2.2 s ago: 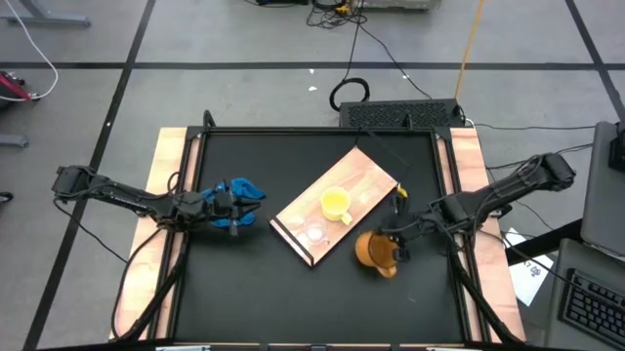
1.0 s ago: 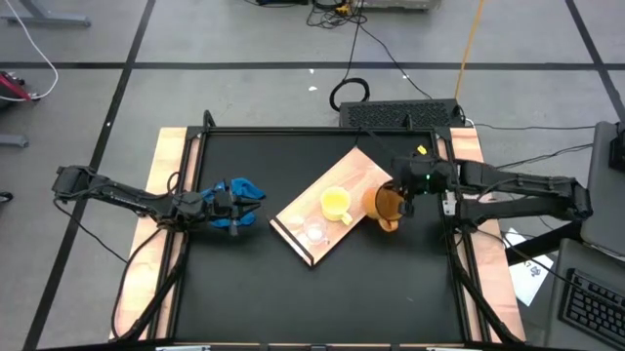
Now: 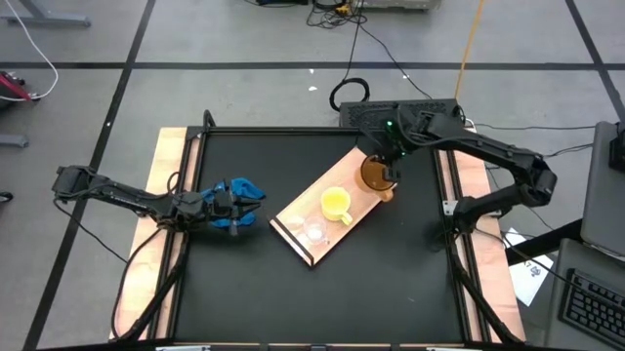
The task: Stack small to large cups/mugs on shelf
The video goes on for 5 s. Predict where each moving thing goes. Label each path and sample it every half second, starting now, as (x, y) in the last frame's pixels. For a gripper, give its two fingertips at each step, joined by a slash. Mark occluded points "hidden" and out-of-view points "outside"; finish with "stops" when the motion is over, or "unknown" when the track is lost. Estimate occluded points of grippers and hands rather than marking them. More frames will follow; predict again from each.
right gripper: (368, 158)/(371, 162) (364, 161)/(367, 165) (362, 163)/(365, 167) (361, 165)/(363, 169) (361, 166)/(364, 170) (362, 165)/(365, 169) (362, 165)/(364, 169) (360, 165)/(363, 169) (358, 163)/(362, 169) (360, 155)/(366, 167) (385, 154)/(386, 162)

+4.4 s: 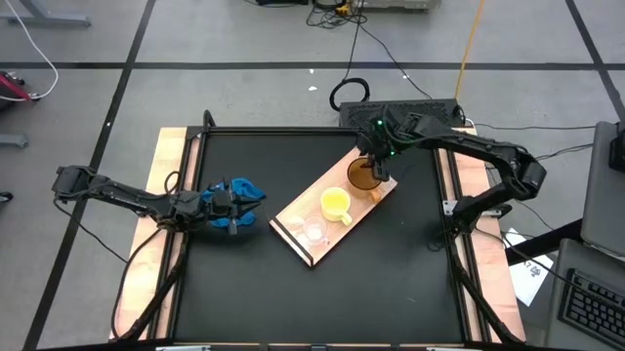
left gripper: (261, 201)/(261, 204) (260, 201)/(260, 204) (256, 200)/(256, 203) (240, 190)/(241, 193) (233, 186)/(234, 189) (233, 192)/(234, 194) (234, 194)/(235, 197) (235, 196)/(236, 199) (237, 205)/(237, 208) (243, 208)/(243, 211) (248, 196)/(248, 199)
right gripper: (355, 155)/(362, 168) (380, 154)/(382, 163) (400, 156)/(399, 162) (405, 173)/(404, 176) (401, 179)/(401, 182) (393, 178)/(393, 181) (389, 185)/(389, 188) (388, 206)/(389, 209) (387, 222)/(388, 225) (386, 226)/(387, 229) (384, 217)/(385, 220)

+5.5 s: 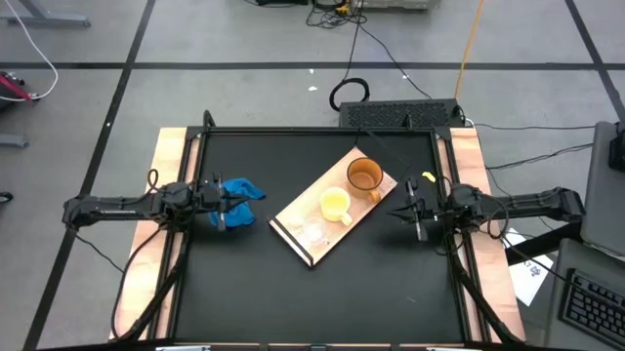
left gripper: (249, 197)/(249, 200) (249, 200)/(249, 203) (249, 203)/(249, 206) (247, 210)/(247, 213) stops

